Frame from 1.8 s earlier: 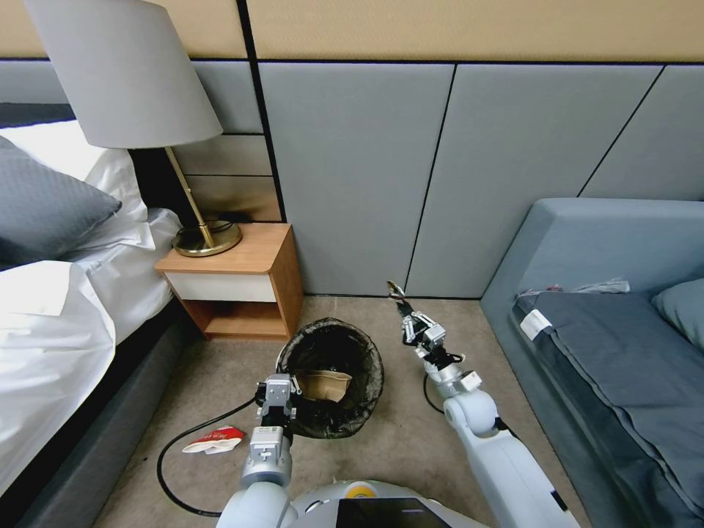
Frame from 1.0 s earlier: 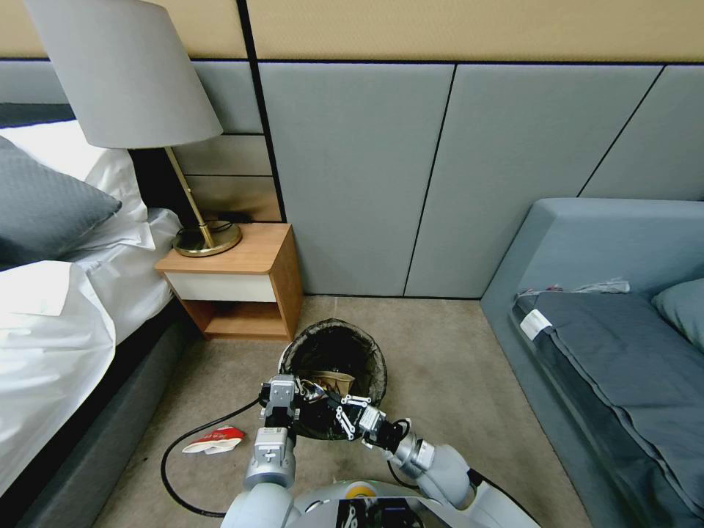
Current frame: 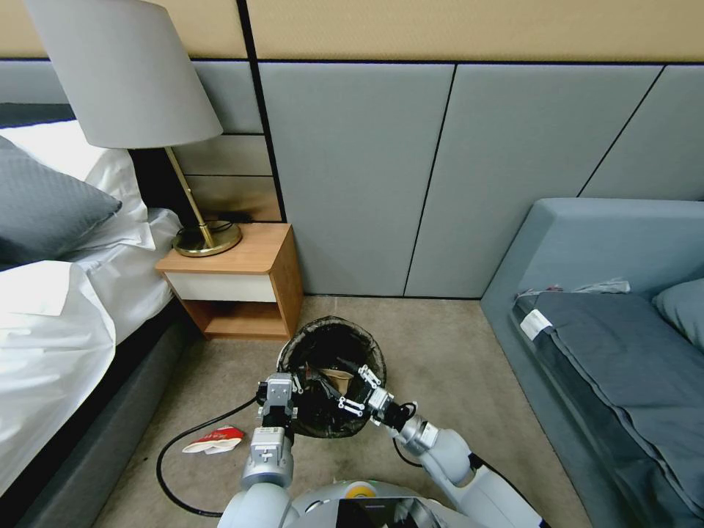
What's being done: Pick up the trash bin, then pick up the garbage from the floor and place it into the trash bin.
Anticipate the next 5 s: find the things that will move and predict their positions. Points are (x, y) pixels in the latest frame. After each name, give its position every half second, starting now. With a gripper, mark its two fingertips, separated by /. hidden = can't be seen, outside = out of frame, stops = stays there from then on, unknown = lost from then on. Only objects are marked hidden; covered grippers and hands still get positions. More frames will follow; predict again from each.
crushed red paper cup: hidden hidden hidden hidden hidden (393, 364) (418, 374) (445, 384) stops
flattened red and white paper cup: (215, 441) (215, 441) (215, 441) (215, 441) (231, 429) (265, 410) hidden hidden hidden hidden hidden
robot's right gripper: (340, 358)/(323, 383) (358, 334)/(327, 369) (447, 298)/(402, 309) (454, 307)/(411, 316) (452, 305)/(409, 314) (447, 305)/(406, 315) (441, 305)/(400, 316) (441, 304)/(400, 315) (450, 313)/(416, 323) (468, 332)/(440, 343) (467, 346)/(444, 360)

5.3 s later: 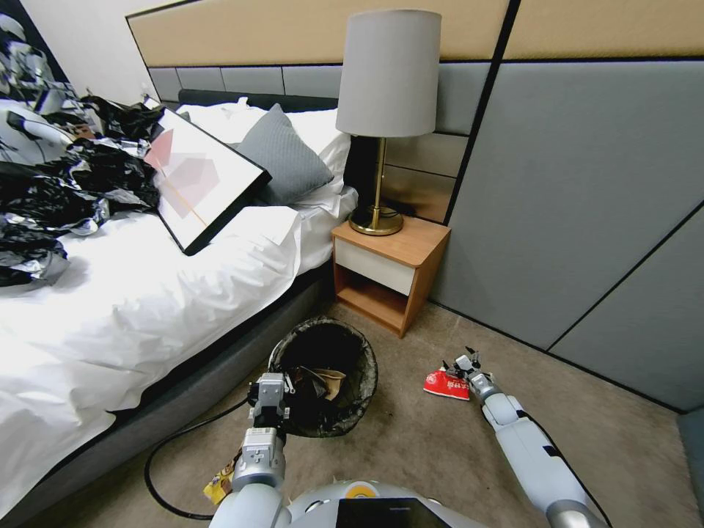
crushed red paper cup: (447, 384) (445, 388) (445, 390) (445, 389) (446, 389) (448, 388) (449, 387) (447, 386) (443, 385) (437, 360) (418, 332)
robot's right gripper: (466, 348)/(444, 362) (460, 355)/(438, 367) (460, 356)/(438, 369) (457, 349)/(433, 361) (451, 370)/(428, 383) (452, 374)/(429, 385) (450, 378)/(434, 385) (446, 378)/(437, 382) (441, 378)/(440, 378) (438, 363)/(437, 363) (419, 312)/(419, 313)

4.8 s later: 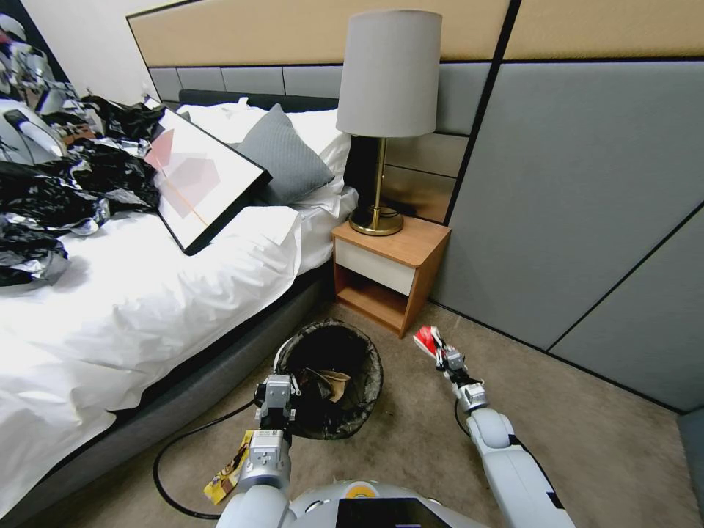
crushed red paper cup: (433, 344) (396, 315) (349, 355) (346, 365) (345, 365) (347, 364) (346, 365) (341, 365) stops
robot's right gripper: (433, 336)/(433, 336) (394, 302)/(393, 303) (344, 343)/(344, 343) (340, 357)/(340, 357) (347, 352)/(338, 361) (354, 350)/(328, 377) (355, 353)/(327, 385) (372, 354)/(346, 385) (398, 331)/(362, 360) (463, 335)/(420, 346) (466, 334)/(424, 342)

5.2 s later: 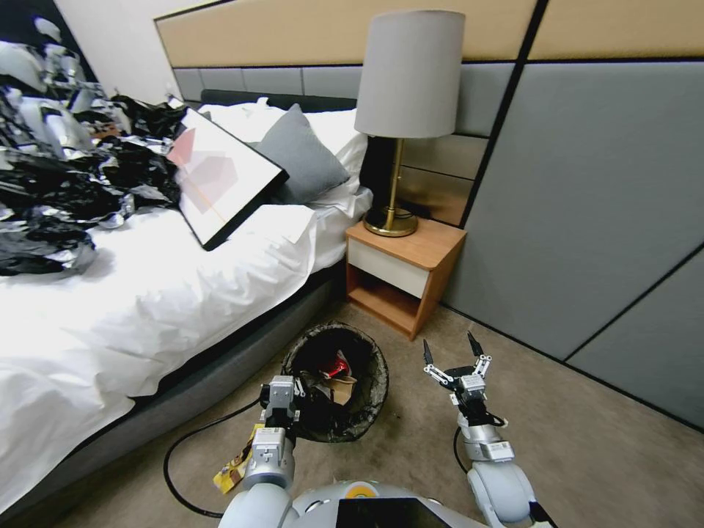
robot's right gripper: (465, 333)/(423, 342) (461, 328)/(419, 336) (457, 323)/(415, 332) (455, 321)/(413, 330) (448, 329)/(410, 337) (427, 361)/(398, 373) (417, 389)/(393, 404) (414, 402)/(391, 417) (413, 396)/(400, 404) (411, 392)/(410, 393) (412, 389)/(412, 389)

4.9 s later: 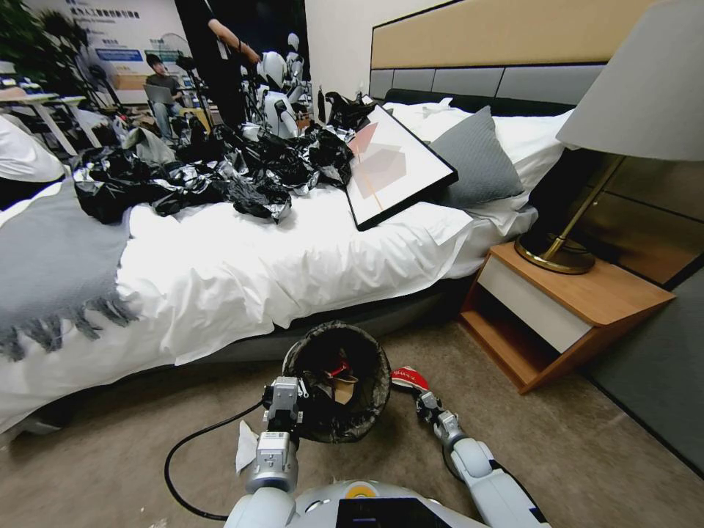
flattened red and white paper cup: (409, 381) (405, 386) (395, 400) (393, 403) (393, 403) (395, 400) (398, 397) (395, 397) (396, 389) (409, 371) (429, 336)
robot's right gripper: (412, 390)/(412, 390) (412, 381)/(412, 381) (416, 373)/(416, 373) (414, 375)/(414, 375) (410, 380)/(398, 385) (411, 383)/(391, 392) (403, 392)/(397, 395) (398, 395)/(398, 395) (399, 390)/(399, 390) (419, 368)/(418, 368) (452, 335)/(451, 335)

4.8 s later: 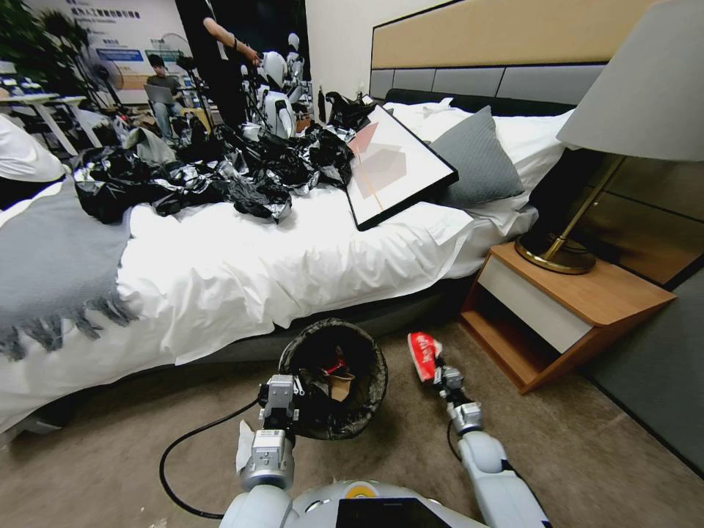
flattened red and white paper cup: (425, 356) (437, 305) (384, 338) (342, 367) (345, 374) (344, 381) stops
robot's right gripper: (436, 353)/(436, 353) (445, 303)/(445, 303) (379, 332)/(379, 333) (356, 369)/(356, 369) (359, 370)/(359, 370) (367, 364)/(349, 378) (377, 355)/(344, 382) (443, 317)/(395, 334) (477, 332)/(429, 339) stops

